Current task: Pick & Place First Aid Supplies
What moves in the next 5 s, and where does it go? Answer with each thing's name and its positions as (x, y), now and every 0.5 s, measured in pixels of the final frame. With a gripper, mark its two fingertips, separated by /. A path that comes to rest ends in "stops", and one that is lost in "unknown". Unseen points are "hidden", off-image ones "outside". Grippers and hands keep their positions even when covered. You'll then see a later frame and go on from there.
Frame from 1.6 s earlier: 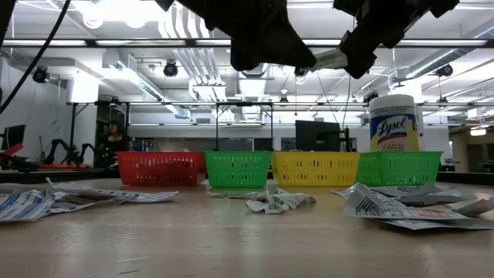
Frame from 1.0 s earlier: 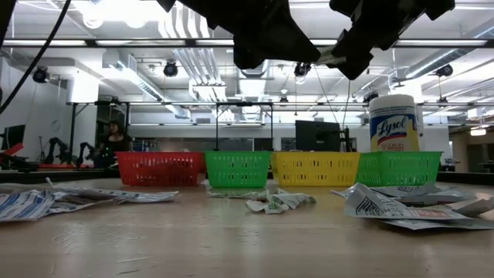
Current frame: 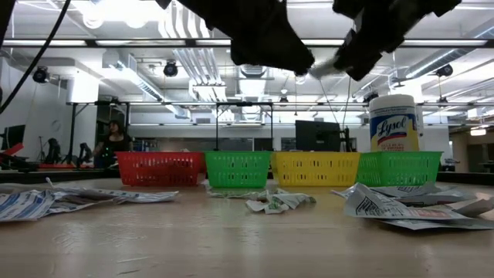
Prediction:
robot's left gripper: (303, 67)/(308, 62) (257, 108)/(262, 105) (245, 124)/(250, 121) (245, 122)/(250, 119) (246, 121)/(251, 118) (246, 121)/(250, 118) (237, 134)/(240, 133) (222, 154)/(224, 154) (209, 185)/(218, 179) (208, 182)/(219, 175) (204, 195)/(216, 191)
robot's right gripper: (335, 68)/(335, 68) (376, 118)/(376, 118) (384, 132)/(384, 132) (389, 156)/(389, 156) (386, 160)/(386, 160) (388, 148)/(388, 147) (399, 112)/(398, 114) (391, 75)/(389, 79) (391, 82)/(388, 87) stops

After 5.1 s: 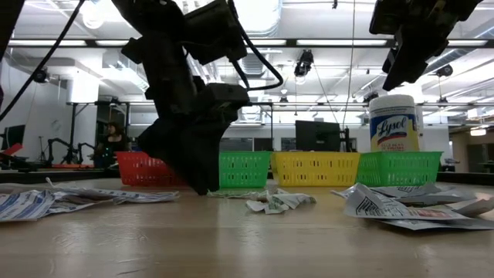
small white bandage packet: (232, 194) (233, 191) (233, 189) (231, 191) (229, 191) (227, 190) (226, 190) (225, 186) (234, 162) (255, 113) (262, 106)
robot's left gripper: (203, 199)/(215, 195) (206, 195)/(217, 193) (206, 189)/(217, 191) (213, 171)/(222, 173) (208, 185)/(217, 188) (206, 188)/(213, 190) (211, 191)/(211, 191) (217, 175)/(217, 175) (223, 152)/(223, 152) (248, 101)/(248, 101) (253, 95)/(253, 95)
robot's right gripper: (389, 84)/(386, 89) (386, 81)/(383, 87) (386, 82)/(383, 86) (386, 81)/(383, 87) (386, 81)/(383, 87) (383, 79)/(380, 84) (383, 79)/(380, 85) (383, 79)/(381, 85) (384, 79)/(381, 84) (356, 42)/(349, 54) (321, 71)/(313, 91)

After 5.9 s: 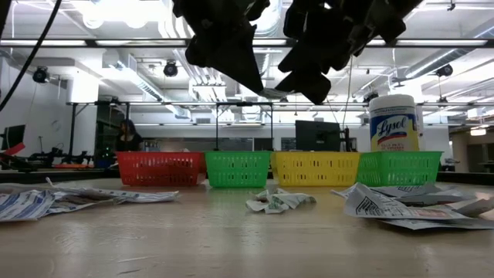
small white bandage packet: (274, 93) (281, 91) (289, 88) (293, 86) (304, 104) (350, 120) hidden hidden hidden hidden hidden
robot's left gripper: (259, 88)/(259, 88) (263, 82)/(263, 82) (271, 74)/(271, 74) (271, 74)/(271, 74) (257, 70)/(264, 66) (214, 62)/(220, 59) (184, 63)/(188, 57) (177, 76)/(179, 71) (177, 76)/(179, 70) (176, 76)/(177, 69) (210, 91)/(214, 83)
robot's right gripper: (281, 71)/(277, 91) (281, 72)/(278, 92) (280, 80)/(278, 90) (282, 89)/(282, 89) (287, 99)/(287, 99) (349, 125)/(349, 125) (374, 146)/(374, 146) (379, 164)/(379, 164) (385, 151)/(386, 151) (378, 79)/(375, 85) (397, 27)/(391, 33)

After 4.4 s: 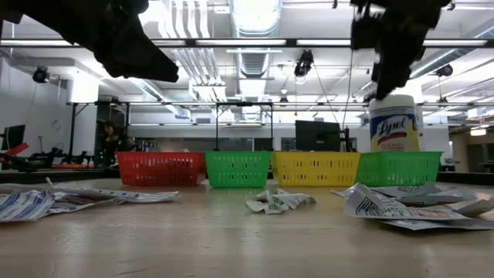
small white bandage packet: (264, 197) (264, 197) (264, 197) (264, 197) (264, 197) (261, 194) (260, 194) (277, 146) (299, 86) (321, 25) (322, 30)
crumpled white and green packet: (293, 200) (293, 200) (293, 200) (293, 200) (293, 200) (293, 200) (293, 200) (297, 200) (301, 200) (305, 200) (305, 200)
robot's left gripper: (177, 76)/(177, 70) (200, 81)/(202, 71) (243, 123)/(245, 125) (263, 163)/(264, 168) (263, 176)/(264, 181) (262, 194)/(262, 198) (263, 193)/(263, 193) (280, 132)/(280, 132) (293, 30)/(293, 30) (307, 22)/(307, 22) (308, 28)/(308, 28)
robot's right gripper: (380, 97)/(379, 101) (396, 29)/(389, 35) (408, 29)/(401, 35) (419, 36)/(408, 44) (420, 41)/(412, 47) (419, 40)/(409, 48) (418, 40)/(409, 47) (418, 44)/(409, 52) (398, 41)/(389, 50) (362, 26)/(354, 38) (340, 39)/(338, 51)

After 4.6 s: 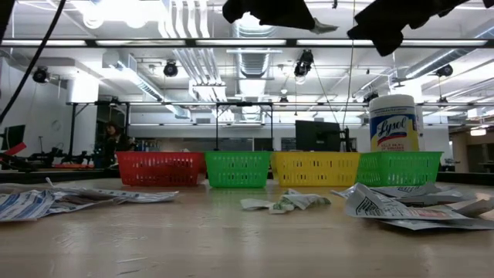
small white bandage packet: (323, 27) (322, 31) (322, 35) (324, 39) (325, 41) (324, 42) (329, 54) (346, 81) (362, 109) (376, 124) (384, 128)
robot's left gripper: (308, 24)/(308, 24) (308, 28)/(308, 28) (307, 32)/(307, 32) (308, 31)/(308, 31) (309, 30)/(309, 30) (308, 30)/(308, 30) (294, 24)/(304, 26) (229, 34)/(242, 43) (200, 47)/(212, 56) (170, 71)/(181, 74) (169, 78)/(175, 74)
robot's right gripper: (355, 24)/(348, 37) (338, 38)/(337, 51) (334, 31)/(333, 46) (317, 39)/(318, 52) (319, 52)/(320, 57) (321, 55)/(321, 55) (324, 60)/(324, 60) (354, 107)/(354, 107) (371, 125)/(371, 125) (379, 126)/(379, 126) (393, 140)/(394, 140)

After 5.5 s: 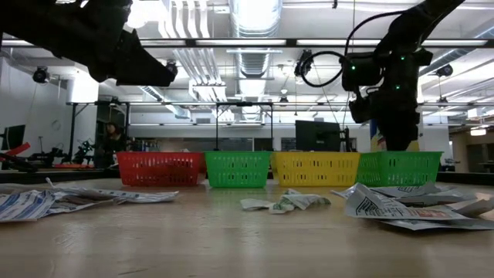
robot's right gripper: (393, 164)/(393, 164) (390, 170)/(390, 170) (390, 170)/(391, 171) (398, 137)/(400, 139) (406, 82)/(404, 88) (392, 52)/(382, 63) (359, 107)/(351, 112) (333, 150)/(324, 154) (327, 161)/(323, 164) (327, 197)/(322, 198) (324, 205)/(323, 205)

